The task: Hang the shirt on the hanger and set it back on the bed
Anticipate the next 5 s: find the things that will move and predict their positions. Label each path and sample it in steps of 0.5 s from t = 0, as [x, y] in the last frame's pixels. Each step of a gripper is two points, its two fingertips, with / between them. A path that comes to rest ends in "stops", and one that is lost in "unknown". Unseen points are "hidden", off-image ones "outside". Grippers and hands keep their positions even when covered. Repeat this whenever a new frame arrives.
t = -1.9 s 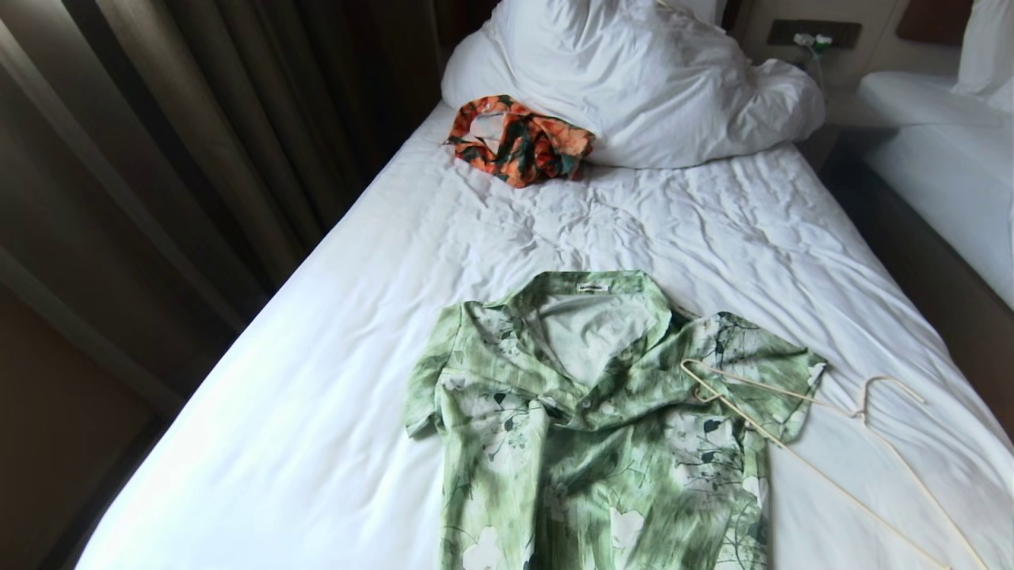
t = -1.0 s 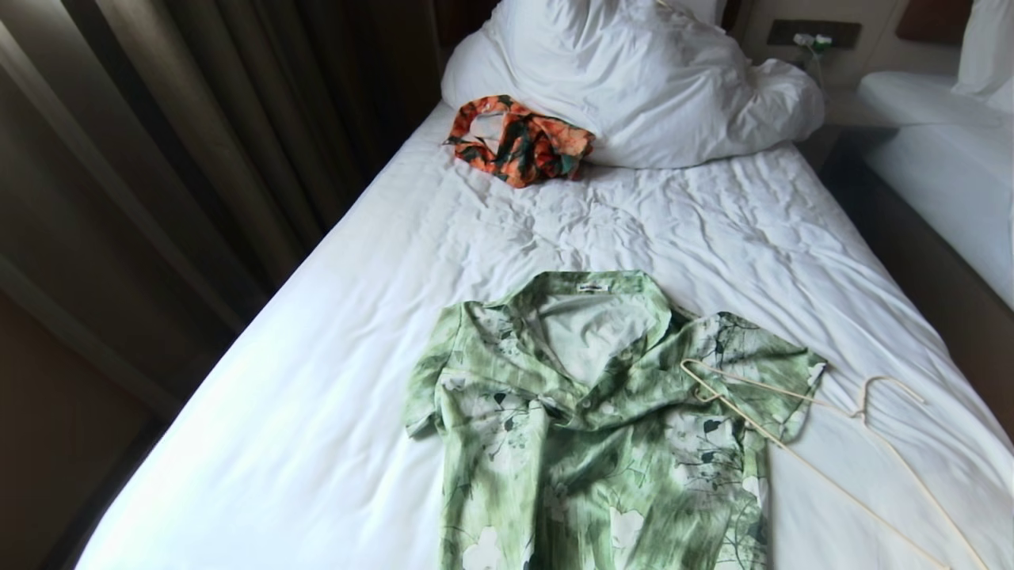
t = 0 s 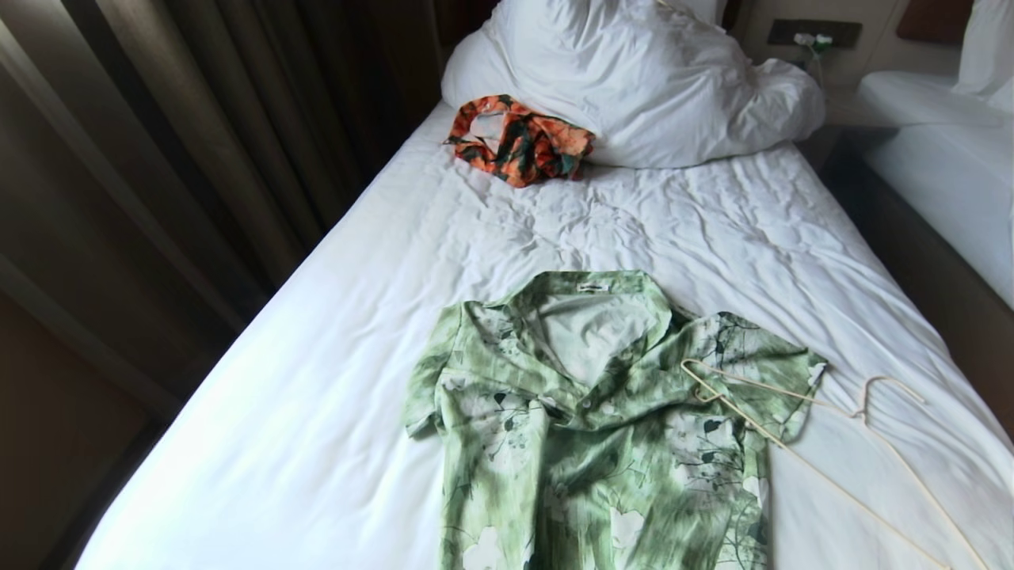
robot's right gripper: outside [976, 386]/[977, 387] [916, 402]/[917, 403] [936, 434]/[937, 435] [943, 462]/[943, 463] [934, 464]/[938, 473] [911, 455]/[916, 477] [891, 451]/[896, 475] [872, 451]/[876, 470] [847, 458]/[853, 466] [843, 459]/[848, 465]

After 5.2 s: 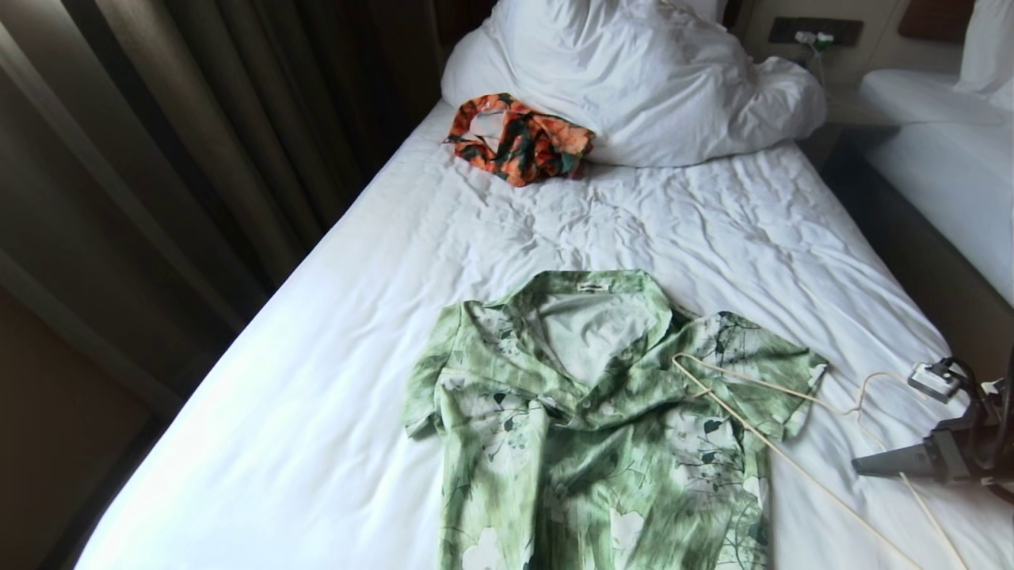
cream wire hanger: [837, 453] [840, 445] [850, 431] [865, 416] [865, 403] [844, 388] [808, 351] [787, 329] [775, 321] [766, 318] [760, 318]
robot's right gripper: [843, 460]/[847, 465] [848, 459]/[848, 460] [867, 441]/[867, 441] [889, 424]/[889, 424] [897, 415]/[897, 414] [872, 395]/[872, 394] [820, 356]/[820, 354] [809, 332]/[809, 330] [798, 329]/[798, 327] [784, 329]/[784, 326] [779, 324]/[779, 321]

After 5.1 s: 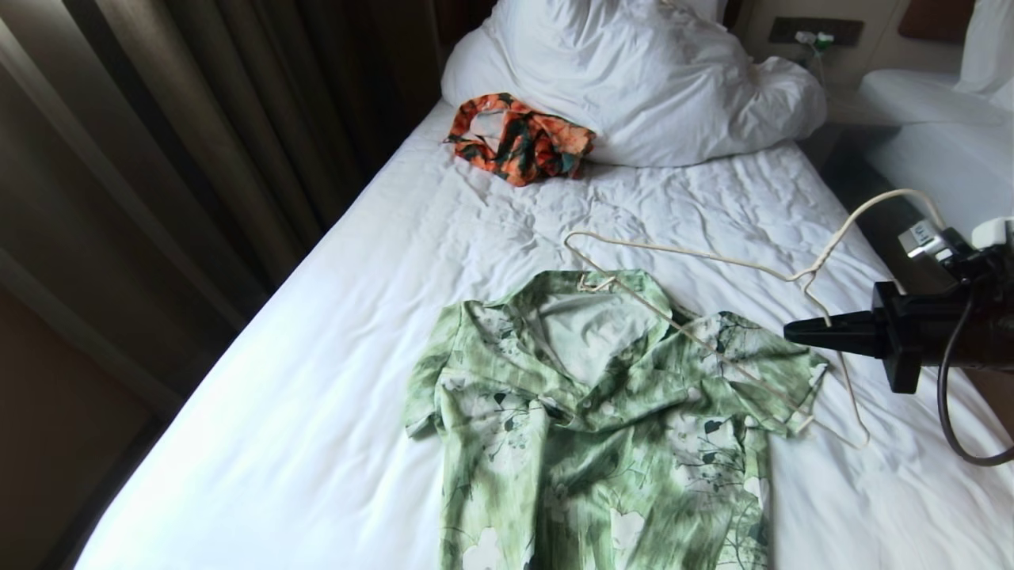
robot's left gripper: outside outside outside [188, 463]/[190, 463] [354, 382]/[355, 383] [473, 336]/[474, 337] [498, 325]/[498, 325] [492, 323]/[515, 325] [495, 320]/[536, 321] [509, 320]/[546, 321] [524, 310]/[525, 310]

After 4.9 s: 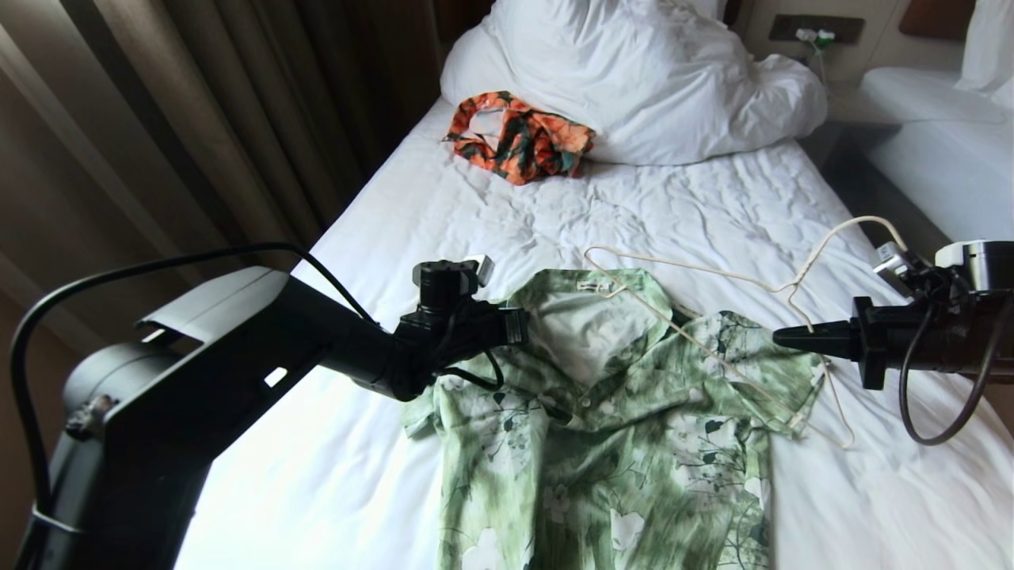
cream wire hanger: [751, 328] [722, 328] [694, 329] [668, 330] [676, 333] [678, 326] [661, 309] [620, 305] [591, 312] [579, 312] [571, 313]
robot's left gripper: [523, 315]/[528, 315] [525, 290]/[526, 290] [537, 270]/[538, 270] [571, 263]/[572, 263] [532, 246]/[533, 246] [532, 246]/[533, 246] [563, 249]/[565, 249] [595, 245]/[597, 245] [648, 285]/[650, 286] [703, 312]/[706, 313] [656, 315]/[699, 328]
robot's right gripper: [767, 333]/[767, 331] [732, 342]/[733, 340] [720, 335]/[720, 333] [693, 319]/[693, 317] [703, 323]/[703, 320] [704, 316]/[705, 313] [687, 296]/[688, 294] [640, 290]/[640, 288] [609, 288]/[610, 286] [598, 302]/[598, 300] [597, 301]/[598, 299]

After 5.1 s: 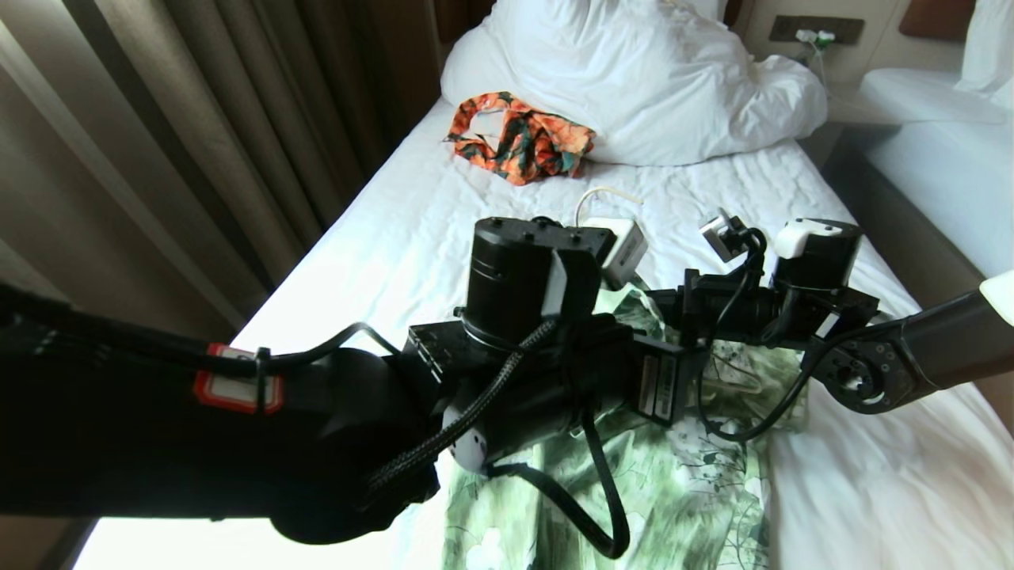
green floral shirt: [602, 418] [599, 418] [582, 415] [546, 415] [533, 425] [530, 433] [531, 438] stops
cream wire hanger: [569, 314] [557, 314] [532, 305] [488, 315] [478, 334] [475, 350] [474, 356] [471, 361] [467, 366] stops
robot's left gripper: [644, 335]/[702, 354] [584, 379]/[673, 407] [443, 354]/[445, 354] [229, 331]/[231, 332] [181, 317]/[182, 318] [257, 334]/[258, 335] [281, 278]/[281, 279] [342, 272]/[349, 313] [383, 272]/[398, 328] [396, 297]/[412, 357] [426, 313]/[441, 378]
robot's right gripper: [597, 299]/[598, 297] [588, 293]/[589, 292] [543, 284]/[544, 283] [491, 302]/[493, 301] [478, 336]/[479, 334] [477, 347]/[478, 344] [476, 352]/[477, 350] [470, 354]/[472, 352] [465, 362]/[467, 359] stops

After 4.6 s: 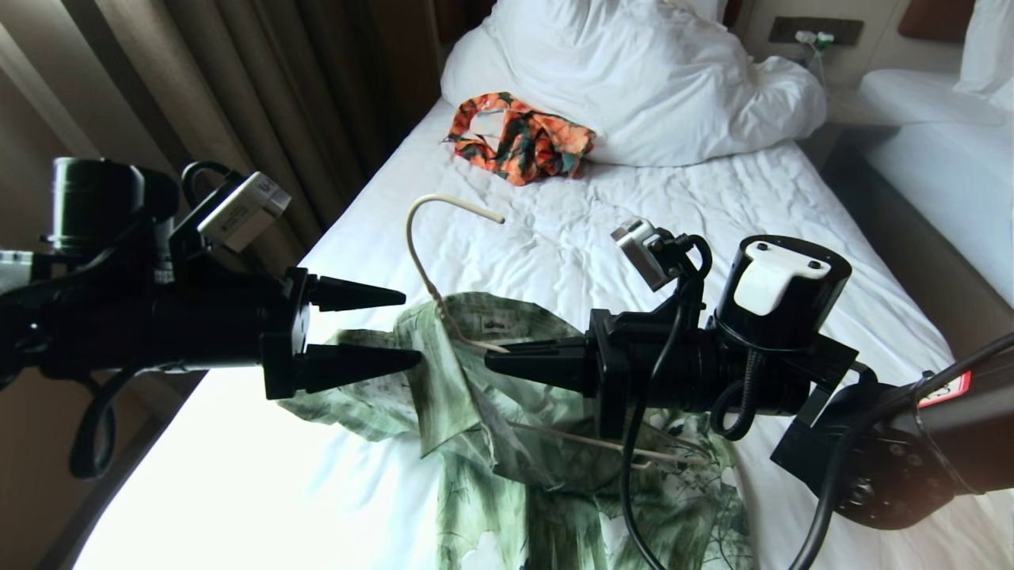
green floral shirt: [529, 443] [528, 445] [528, 446] [503, 458] [451, 483] [437, 489] [437, 491] [429, 489] [429, 492] [435, 510] [419, 496]
cream wire hanger: [464, 366] [461, 369] [458, 371] [453, 384] [452, 412] [461, 424] [455, 421] [436, 412] [433, 419] [447, 454] [420, 421]
robot's left gripper: [401, 301]/[417, 362] [436, 318]/[452, 385] [453, 327]/[472, 397] [458, 347]/[466, 379] [481, 370]/[482, 377] [493, 384]/[494, 392] [489, 388]/[490, 395] [471, 377]/[473, 383] [463, 373]/[466, 380] [477, 417]/[479, 425] [464, 394]/[466, 402]
robot's right gripper: [463, 361]/[464, 358] [461, 365]/[463, 362] [459, 366]/[460, 363] [457, 366]/[458, 363] [478, 335]/[479, 334] [495, 325]/[501, 316] [538, 312]/[567, 281] [602, 305]/[629, 300] [616, 326]/[617, 326] [586, 364]/[587, 364] [632, 357]/[632, 357]

